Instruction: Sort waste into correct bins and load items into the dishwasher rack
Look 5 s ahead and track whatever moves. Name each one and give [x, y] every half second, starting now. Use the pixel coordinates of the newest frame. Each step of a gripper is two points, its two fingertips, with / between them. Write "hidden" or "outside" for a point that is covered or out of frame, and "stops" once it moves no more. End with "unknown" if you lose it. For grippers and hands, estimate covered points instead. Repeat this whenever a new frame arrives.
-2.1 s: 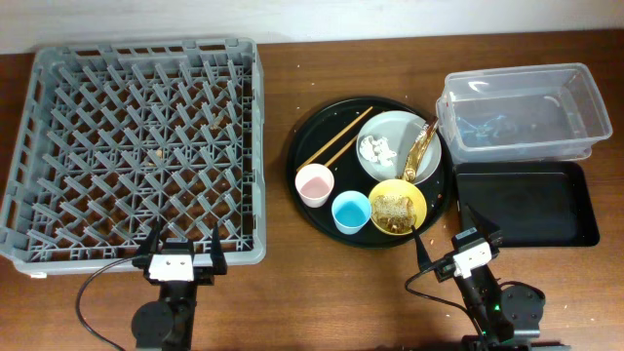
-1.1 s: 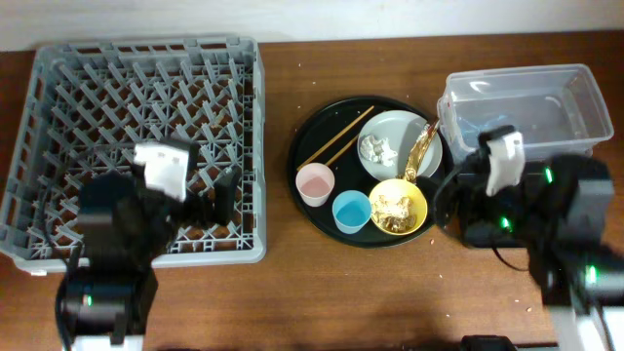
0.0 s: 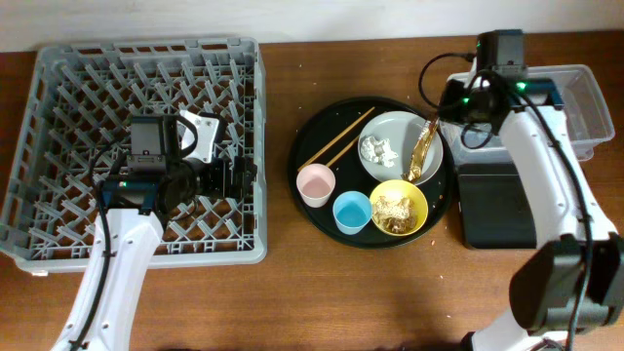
gold foil wrapper: [421, 151] [453, 127] [480, 114] [494, 116] [500, 125] [504, 124] [504, 124] hidden hidden hidden [504, 124]
crumpled white tissue: [371, 148] [371, 148] hidden hidden [475, 103] [478, 102] hidden hidden hidden hidden [478, 102]
crumpled white tissue: [384, 152] [384, 152] hidden hidden [495, 147] [495, 147] hidden hidden hidden hidden [495, 147]
blue cup: [351, 212] [351, 212] [351, 212] [351, 212] [351, 212] [348, 209] [303, 169] [180, 176] [118, 200] [120, 203] [123, 203]
robot's left gripper: [212, 164]/[255, 170] [212, 164]/[255, 170] [212, 164]/[255, 170] [212, 164]/[255, 170] [212, 164]/[255, 170] [215, 171]/[258, 176] [277, 148]/[275, 161] [233, 157]/[244, 148] [117, 224]/[137, 203] [147, 201]/[167, 188] [104, 197]/[106, 196]
robot's right gripper: [441, 107]/[456, 112] [417, 140]/[417, 140] [459, 89]/[472, 100] [384, 153]/[384, 153] [469, 96]/[491, 107] [361, 200]/[364, 200] [311, 137]/[311, 136] [336, 142]/[351, 133] [346, 150]/[367, 142] [330, 176]/[352, 166] [331, 175]/[353, 165]

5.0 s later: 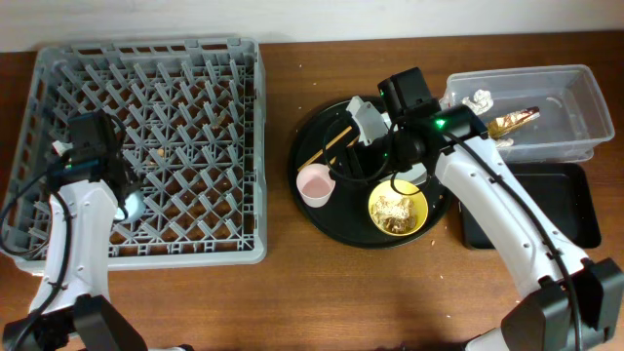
pink cup: [315, 184] [310, 183] [293, 176] [279, 148] [232, 156] [200, 187] [180, 205] stops
yellow bowl: [398, 207] [398, 207] [398, 207] [398, 207] [398, 207] [398, 207] [415, 203] [457, 194] [499, 185] [458, 191] [385, 203]
rice and food scraps: [393, 213] [393, 213] [393, 213] [393, 213] [393, 213] [393, 213] [411, 214] [458, 218] [504, 222] [512, 221] [510, 216]
robot's left gripper: [107, 197]/[107, 197] [133, 207]/[133, 207] [227, 158]/[242, 153] [264, 149]/[261, 165] [222, 175]/[239, 167] [161, 217]/[189, 204] [209, 148]/[243, 145] [249, 148]/[282, 156] [236, 146]/[278, 156] [236, 145]/[278, 156] [235, 151]/[278, 160]
robot's right gripper: [331, 175]/[353, 166] [325, 178]/[333, 176] [314, 161]/[314, 161] [300, 134]/[300, 134] [343, 152]/[359, 151] [357, 161]/[380, 160] [375, 162]/[402, 161] [363, 218]/[365, 217] [488, 165]/[488, 165] [496, 173]/[496, 173] [372, 216]/[372, 216]

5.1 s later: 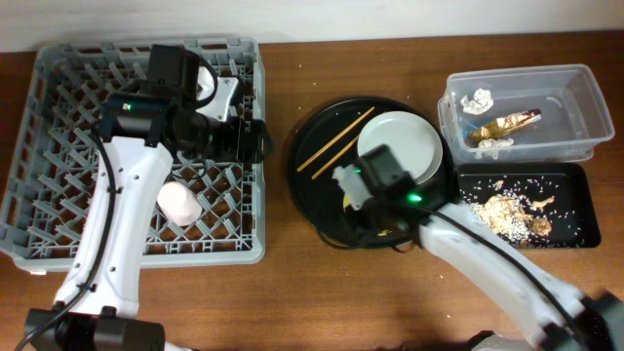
yellow bowl: [371, 206] [367, 202] [371, 201] [374, 201] [376, 201] [376, 201] [326, 177] [231, 132] [206, 122] [200, 120] [195, 119]
wooden chopstick: [335, 139] [335, 139] [282, 139] [241, 153] [241, 161] stops
wooden chopstick: [348, 146] [348, 146] [344, 148] [341, 150] [337, 153] [280, 159] [249, 160] stops
robot's left gripper: [227, 146]/[273, 148] [314, 135]/[337, 147] [309, 156]/[309, 156] [243, 143]/[268, 141] [329, 162]/[335, 166] [235, 149]/[235, 149] [304, 142]/[329, 145] [266, 153]/[266, 153] [130, 139]/[130, 139] [135, 150]/[142, 148] [168, 143]/[168, 143]
robot's right gripper: [349, 221]/[350, 220] [415, 183]/[441, 186] [414, 183]/[439, 186] [414, 183]/[440, 186] [413, 181]/[440, 184] [413, 183]/[440, 185] [425, 180]/[455, 188] [449, 181]/[487, 201] stops

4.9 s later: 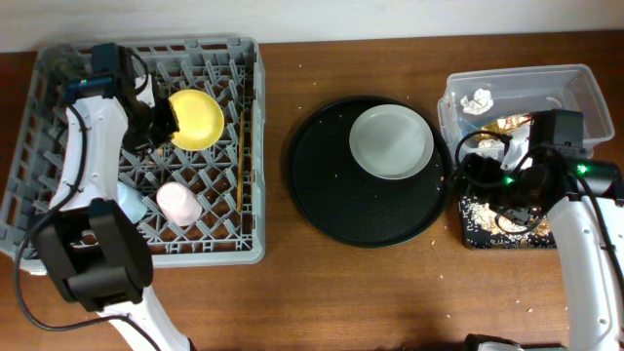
yellow bowl: [195, 119] hidden [145, 132] [150, 131] [176, 148] [191, 158] stops
light grey plate: [392, 141] [392, 141] [392, 141] [392, 144] [395, 156] [306, 142] [82, 88] hidden hidden hidden hidden
robot's left gripper: [173, 139]/[174, 139] [130, 150]/[130, 150] [139, 165]/[139, 165] [146, 161]/[150, 160] [305, 108]/[333, 112] [349, 159]/[349, 159] [72, 98]/[72, 98] [92, 130]/[138, 117] [169, 159]/[228, 151] stops
robot's right gripper: [449, 181]/[489, 202] [449, 181]/[489, 202] [449, 181]/[489, 202] [449, 181]/[489, 202] [449, 181]/[489, 203] [449, 181]/[489, 202] [449, 181]/[489, 202] [447, 180]/[486, 199] [414, 211]/[457, 192] [412, 231]/[460, 206] [410, 230]/[458, 204]

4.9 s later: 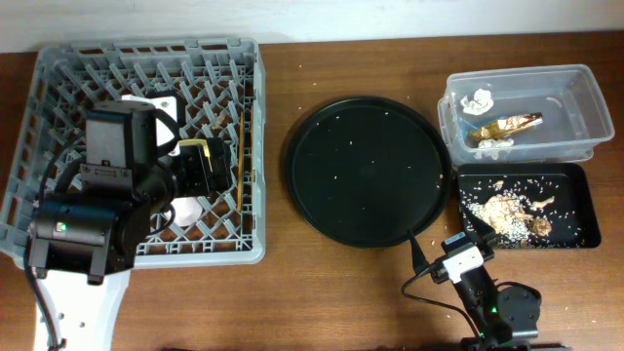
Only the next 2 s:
robot's left gripper: [170, 159]/[229, 152] [136, 178]/[194, 167] [156, 227]/[206, 218] stops

